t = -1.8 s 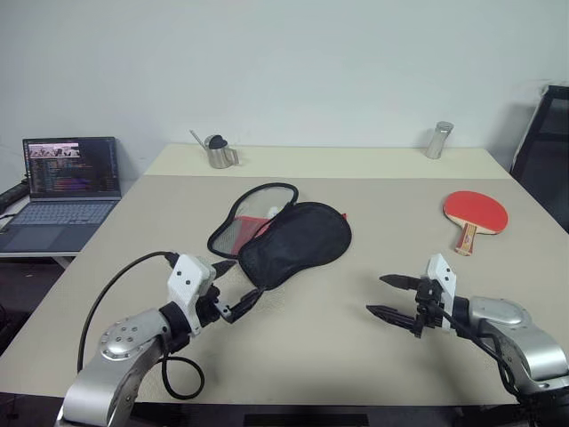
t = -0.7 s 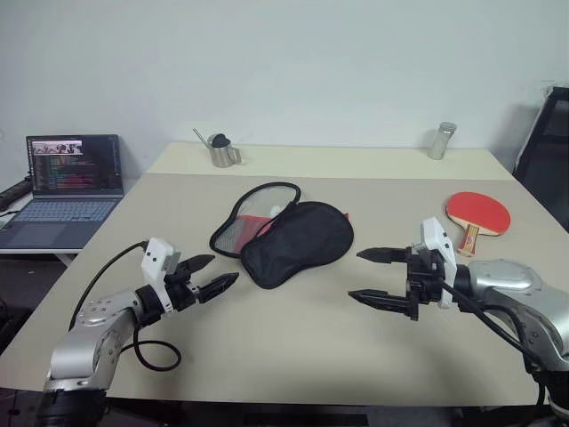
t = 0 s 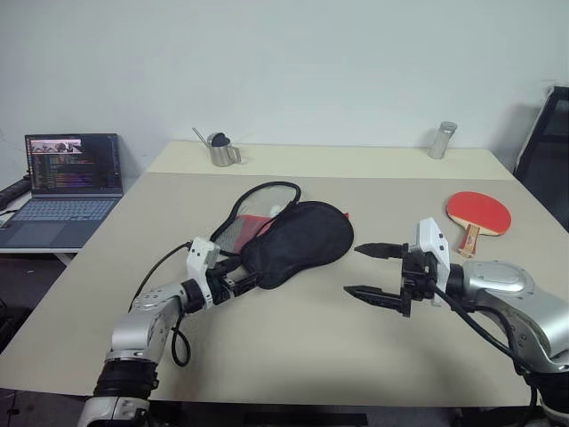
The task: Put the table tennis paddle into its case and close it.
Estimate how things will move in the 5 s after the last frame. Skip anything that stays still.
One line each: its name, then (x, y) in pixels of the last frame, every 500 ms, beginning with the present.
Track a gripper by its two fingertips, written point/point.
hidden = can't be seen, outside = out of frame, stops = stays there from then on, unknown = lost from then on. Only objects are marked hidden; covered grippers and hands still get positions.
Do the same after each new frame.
red and black paddle case: (283, 235) (285, 235) (311, 238) (330, 232) (319, 237) (321, 236) (323, 236) (327, 236) (333, 240) (345, 250) (350, 252)
white plush zipper charm: (281, 213) (284, 213) (292, 215) (292, 214) (284, 216) (286, 216) (287, 215) (287, 215) (288, 215) (297, 214) (300, 213)
left gripper: (243, 259)/(265, 274) (256, 269)/(270, 275) (302, 274)/(315, 279) (347, 270)/(357, 274) (309, 302)/(323, 326) (270, 253)/(284, 278) (255, 233)/(268, 256) (258, 234)/(271, 258) (262, 237)/(276, 261) (269, 242)/(281, 268) (273, 244)/(284, 270)
right gripper: (354, 249)/(343, 288) (359, 245)/(347, 282) (363, 245)/(348, 280) (373, 245)/(352, 278) (373, 240)/(356, 270) (380, 248)/(352, 274) (376, 255)/(351, 277) (370, 261)/(354, 274) (370, 270)/(362, 276) (390, 279)/(382, 284) (399, 279)/(392, 284)

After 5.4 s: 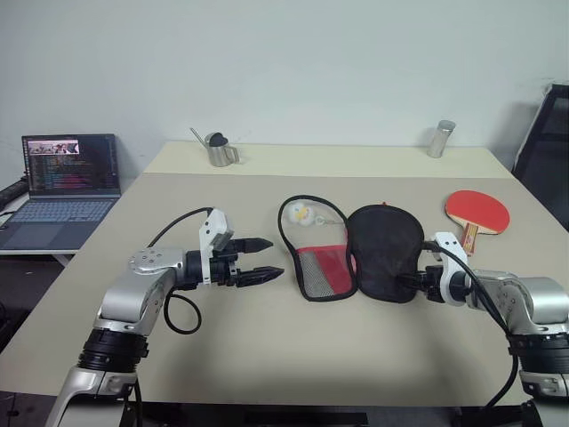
red table tennis paddle: (476, 217) (474, 216) (473, 214) (473, 214) (475, 215) (476, 215) (477, 215) (484, 218) (491, 220) (481, 216) (481, 216)
left gripper: (274, 244)/(284, 270) (296, 226)/(308, 255) (323, 204)/(335, 236) (330, 201)/(342, 233) (326, 203)/(339, 234) (323, 206)/(336, 236) (324, 206)/(337, 236) (324, 208)/(336, 238) stops
right gripper: (402, 275)/(395, 279) (436, 249)/(414, 257) (479, 221)/(445, 229) (474, 226)/(443, 234) (476, 234)/(447, 239) (480, 238)/(453, 240) (483, 240)/(458, 239) (490, 241)/(472, 242) (498, 242)/(485, 244) (490, 240)/(466, 245) (501, 237)/(468, 234)

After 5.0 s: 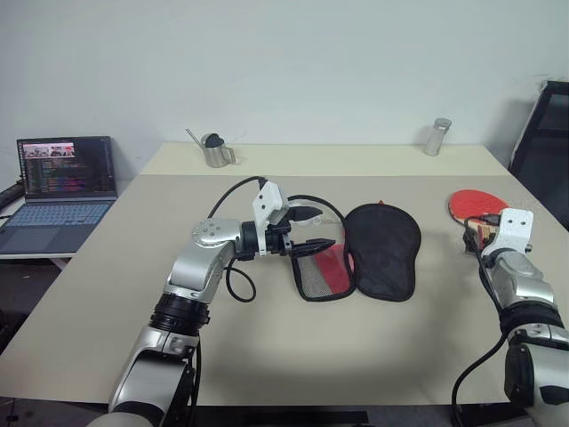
red table tennis paddle: (481, 216) (480, 216) (478, 215) (475, 214) (474, 214) (468, 243) (460, 273) (456, 277) (455, 276) (460, 265) (472, 224)
left gripper: (324, 212)/(336, 242) (323, 212)/(336, 242) (323, 212)/(336, 242) (322, 212)/(335, 242) (321, 212)/(334, 242) (322, 216)/(334, 246) (324, 221)/(335, 252) (327, 227)/(335, 261) (324, 233)/(329, 268) (312, 233)/(317, 267) (295, 234)/(302, 266)
right gripper: (501, 237)/(468, 234) (489, 239)/(463, 237) (486, 239)/(472, 240) (481, 239)/(466, 241) (478, 241)/(465, 243) (484, 274)/(470, 279) (490, 308)/(469, 319) (483, 306)/(445, 329) (465, 289)/(437, 309) (472, 289)/(457, 296) (485, 248)/(470, 253)

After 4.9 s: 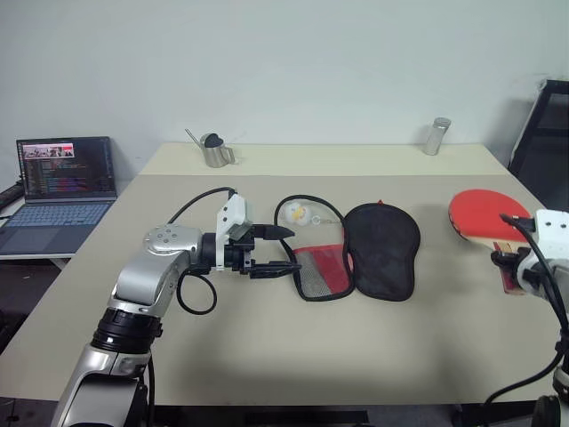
red table tennis paddle: (493, 227) (384, 213) (377, 223) (375, 234) (376, 236) (377, 237) (381, 237) stops
red and black paddle case: (348, 250) (351, 249) (347, 248) (341, 247) (340, 247) (341, 247) (344, 247) (354, 247) (372, 247) (381, 247) (381, 247)
left gripper: (295, 234)/(302, 266) (293, 232)/(301, 265) (292, 231)/(300, 265) (291, 231)/(299, 264) (274, 234)/(284, 264) (256, 237)/(269, 262) (265, 237)/(278, 260) (298, 231)/(310, 255) (338, 219)/(351, 245) (324, 210)/(335, 236) (292, 210)/(301, 238)
right gripper: (506, 251)/(491, 256) (402, 236)/(388, 241) (392, 245)/(377, 249) (389, 255)/(375, 259) (398, 236)/(373, 250) (399, 216)/(373, 240) (392, 212)/(371, 243) (405, 213)/(383, 243) (434, 218)/(408, 244) (435, 232)/(408, 248) (424, 246)/(397, 254)

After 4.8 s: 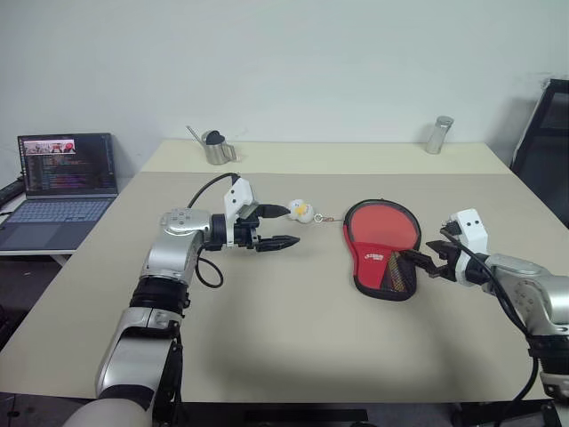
red table tennis paddle: (386, 238) (382, 238) (380, 238) (372, 237) (347, 237) (328, 252) (333, 281) (337, 301) stops
red and black paddle case: (383, 247) (379, 246) (376, 246) (372, 245) (347, 245) (329, 263) (335, 295) (339, 317) stops
white plush zipper charm: (300, 212) (297, 212) (295, 212) (291, 212) (284, 213) (283, 215) (283, 221) (283, 234) stops
left gripper: (292, 212)/(300, 239) (292, 208)/(302, 236) (293, 211)/(303, 238) (281, 216)/(292, 244) (255, 238)/(264, 267) (248, 259)/(254, 290) (250, 275)/(255, 309) (252, 301)/(250, 340) (253, 302)/(252, 342) (256, 294)/(258, 331) (262, 262)/(272, 290)
right gripper: (425, 243)/(399, 253) (421, 251)/(394, 256) (415, 248)/(389, 254) (396, 252)/(384, 257) (367, 253)/(358, 257) (350, 269)/(341, 274) (355, 302)/(345, 308) (360, 324)/(350, 330) (365, 324)/(356, 329) (377, 314)/(357, 325) (362, 296)/(340, 312)

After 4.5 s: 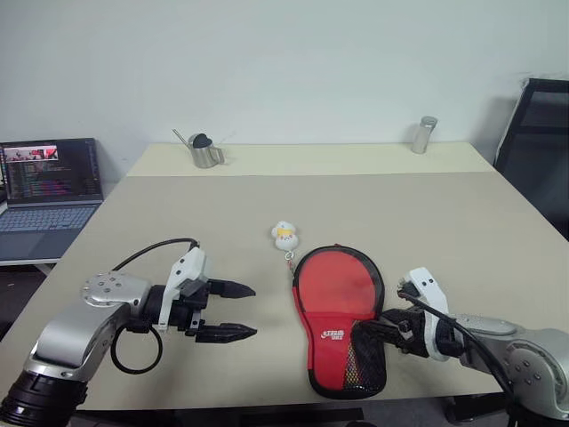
white plush zipper charm: (285, 236) (286, 236) (286, 236) (290, 235) (289, 234) (288, 235) (307, 228) (330, 217) (363, 218) (408, 240) (414, 265)
left gripper: (256, 294)/(258, 331) (262, 262)/(272, 290) (268, 230)/(287, 249) (277, 227)/(298, 242) (284, 235)/(298, 245) (284, 235)/(294, 243) (302, 228)/(311, 236) (324, 218)/(331, 226) (359, 216)/(363, 228) (401, 237)/(402, 249) (407, 262)/(406, 274)
right gripper: (377, 314)/(357, 325) (362, 296)/(340, 312) (347, 278)/(324, 299) (341, 272)/(316, 295) (342, 268)/(316, 290) (340, 282)/(316, 304) (339, 289)/(316, 307) (343, 291)/(321, 308) (343, 292)/(321, 309) (341, 293)/(319, 310) (338, 295)/(316, 311)

